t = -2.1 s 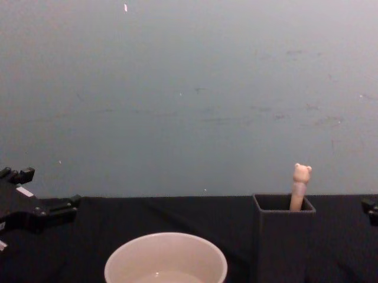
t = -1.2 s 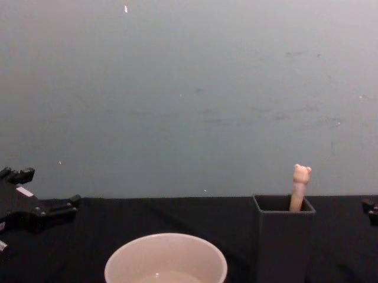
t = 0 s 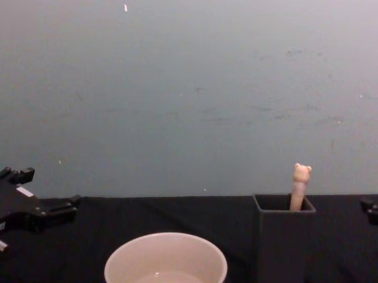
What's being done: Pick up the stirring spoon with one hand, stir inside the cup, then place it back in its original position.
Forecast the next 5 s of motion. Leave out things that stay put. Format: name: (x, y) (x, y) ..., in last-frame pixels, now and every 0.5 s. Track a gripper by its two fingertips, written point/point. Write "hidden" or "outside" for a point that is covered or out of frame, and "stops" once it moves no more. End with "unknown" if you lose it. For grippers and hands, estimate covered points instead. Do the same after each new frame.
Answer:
spoon with pink bear handle: (293, 224) (293, 224) (293, 224) (293, 224) (293, 224) (293, 224) (294, 224) (295, 222) (293, 204) (291, 162) (290, 129)
robot's right gripper: (368, 204)/outside (359, 189)/outside (324, 188)/(359, 177) (285, 188)/(319, 178) (272, 186)/(305, 175) (274, 185)/(304, 175) (282, 182)/(297, 177) (287, 181)/(295, 179) (284, 158)/(292, 157) (282, 111)/(290, 109) (284, 69)/(292, 68)

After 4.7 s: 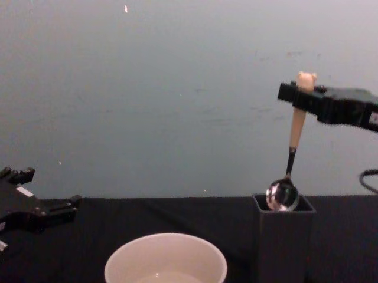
spoon with pink bear handle: (294, 143) (287, 120) (250, 146) (213, 172) (181, 196) (170, 215) (167, 225) (176, 223) (186, 229) (169, 242) (164, 234)
robot's right gripper: (285, 91)/(293, 89) (272, 66)/(280, 65) (229, 67)/(237, 65) (179, 104)/(187, 102) (157, 147)/(165, 142) (146, 172)/(153, 167) (139, 180)/(147, 175) (152, 174)/(160, 169) (168, 178)/(175, 173) (145, 191)/(153, 185) (128, 187)/(136, 181)

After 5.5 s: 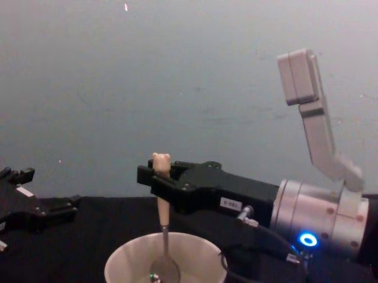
spoon with pink bear handle: (165, 221) (185, 220) (170, 232) (164, 236) (173, 228) (182, 220) (179, 228) (165, 242) (148, 234) (163, 222) (173, 213)
robot's right gripper: (144, 173)/(152, 168) (165, 171)/(173, 166) (158, 183)/(166, 178) (129, 186)/(137, 181) (133, 175)/(142, 171) (159, 169)/(166, 165) (171, 175)/(179, 170) (142, 192)/(150, 186) (126, 183)/(135, 178) (145, 171)/(153, 167) (154, 167)/(162, 163)

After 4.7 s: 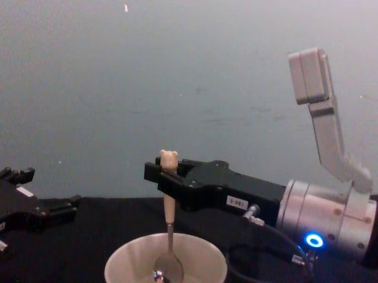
spoon with pink bear handle: (170, 219) (175, 209) (193, 169) (241, 130) (267, 128) (278, 151) (288, 174) (285, 205) (282, 219) (283, 222) (286, 224)
robot's right gripper: (151, 170)/(159, 166) (158, 158)/(166, 154) (175, 118)/(184, 114) (225, 69)/(233, 67) (276, 63)/(282, 61) (282, 89)/(289, 86) (278, 122)/(285, 120) (272, 162)/(279, 159) (269, 177)/(277, 175) (267, 176)/(278, 172) (259, 177)/(284, 168)

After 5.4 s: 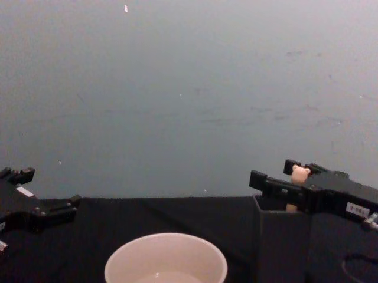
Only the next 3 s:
robot's right gripper: (255, 179)/(289, 167) (289, 102)/(326, 98) (330, 148)/(374, 143) (317, 192)/(359, 184) stops

